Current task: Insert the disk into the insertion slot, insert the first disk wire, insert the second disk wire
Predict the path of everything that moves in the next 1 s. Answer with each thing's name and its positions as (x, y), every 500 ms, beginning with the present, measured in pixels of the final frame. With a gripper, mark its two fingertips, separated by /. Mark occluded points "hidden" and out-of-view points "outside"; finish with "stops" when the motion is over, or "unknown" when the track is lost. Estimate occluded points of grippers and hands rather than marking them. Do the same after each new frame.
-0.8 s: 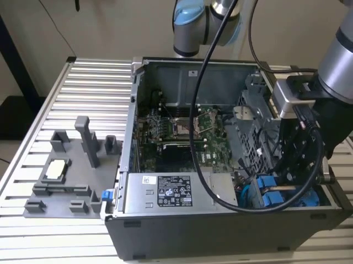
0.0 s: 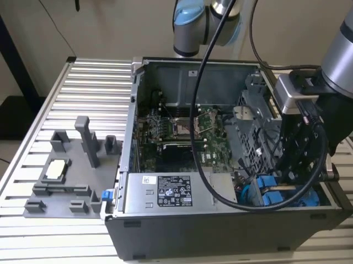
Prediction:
gripper: (276, 167)/(279, 175) (279, 162)/(283, 170) (283, 156)/(286, 165)

